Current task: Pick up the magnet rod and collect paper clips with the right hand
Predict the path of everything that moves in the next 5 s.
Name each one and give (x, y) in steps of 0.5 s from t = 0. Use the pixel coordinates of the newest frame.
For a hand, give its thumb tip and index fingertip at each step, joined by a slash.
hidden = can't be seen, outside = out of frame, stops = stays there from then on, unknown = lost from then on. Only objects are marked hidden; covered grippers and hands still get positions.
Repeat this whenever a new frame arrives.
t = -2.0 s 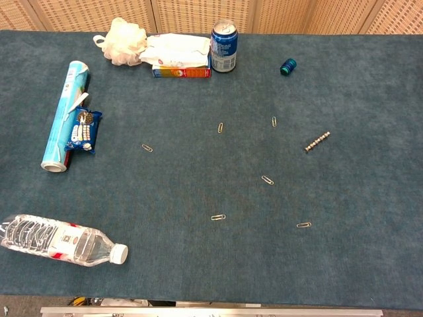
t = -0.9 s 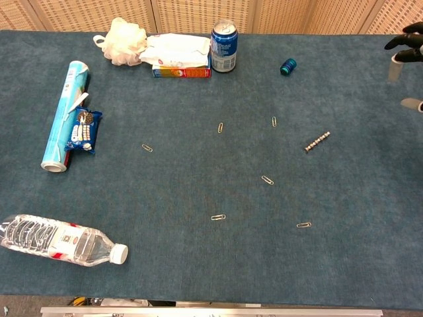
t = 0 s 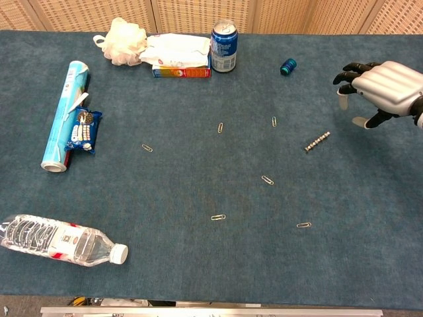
right robot hand: (354, 120)/(344, 108) (340, 131)/(329, 120) (334, 135)/(324, 125) (331, 138)/(321, 128) (330, 139)/(322, 131) (328, 140)/(319, 132) (328, 140)/(320, 133) (328, 141)/(321, 133) (328, 141)/(322, 134) (329, 138)/(325, 132) (329, 134)/(324, 128)

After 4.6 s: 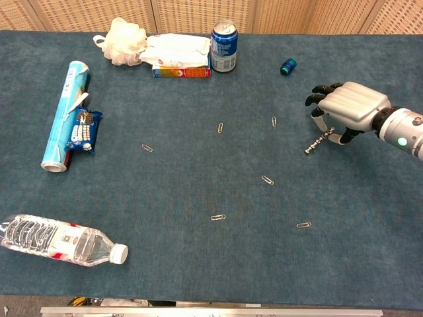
beaded silver magnet rod: (319, 141) (319, 137) (318, 130) (310, 113) (298, 104) (288, 107) (282, 112) (280, 121) (281, 125) (282, 126) (278, 133)
metal paper clip: (274, 122) (274, 122) (274, 122) (274, 122) (274, 122) (275, 122) (274, 125) (270, 133) (270, 137) (271, 139) (268, 146)
right robot hand: (330, 137)/(325, 131) (329, 133)/(324, 127) (326, 127)/(321, 121) (317, 110)/(312, 104) (304, 102)/(299, 96) (294, 105)/(290, 99) (288, 109)/(283, 104) (287, 118)/(282, 113) (289, 123)/(284, 118) (290, 124)/(284, 119) (286, 130)/(280, 126)

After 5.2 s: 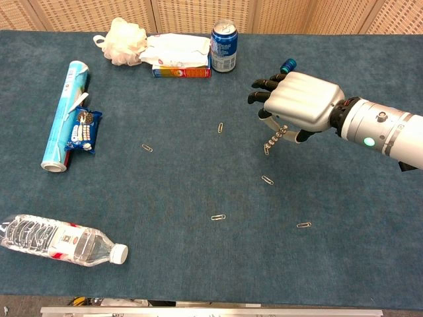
beaded silver magnet rod: (276, 137) (270, 150) (272, 162) (277, 170) (285, 179) (298, 193) (309, 207) (316, 214) (317, 205) (329, 170) (343, 170)
metal paper clip: (266, 150) (260, 162) (262, 174) (267, 182) (275, 190) (287, 205) (297, 218) (303, 225) (304, 217) (315, 180) (327, 171)
metal paper clip: (268, 180) (268, 180) (268, 180) (271, 185) (277, 194) (289, 208) (299, 221) (305, 228) (305, 220) (316, 182) (327, 173)
metal paper clip: (304, 225) (304, 225) (304, 225) (304, 225) (304, 225) (304, 225) (304, 225) (305, 225) (306, 216) (316, 180) (328, 170)
right robot hand: (284, 134)/(278, 130) (278, 147)/(272, 143) (280, 160)/(274, 155) (285, 167)/(279, 163) (294, 176)/(288, 172) (307, 191)/(300, 186) (319, 205)/(311, 200) (327, 213)/(319, 207) (327, 205)/(321, 199) (339, 170)/(334, 164) (357, 168)/(334, 148)

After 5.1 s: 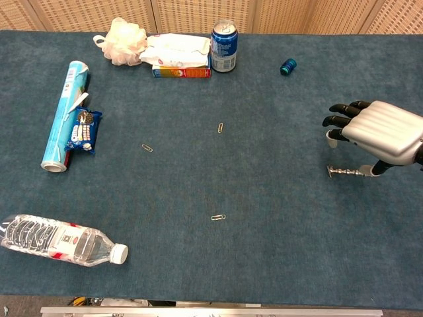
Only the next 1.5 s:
right robot hand: (361, 170)/(333, 146) (390, 153)/(358, 110) outside outside

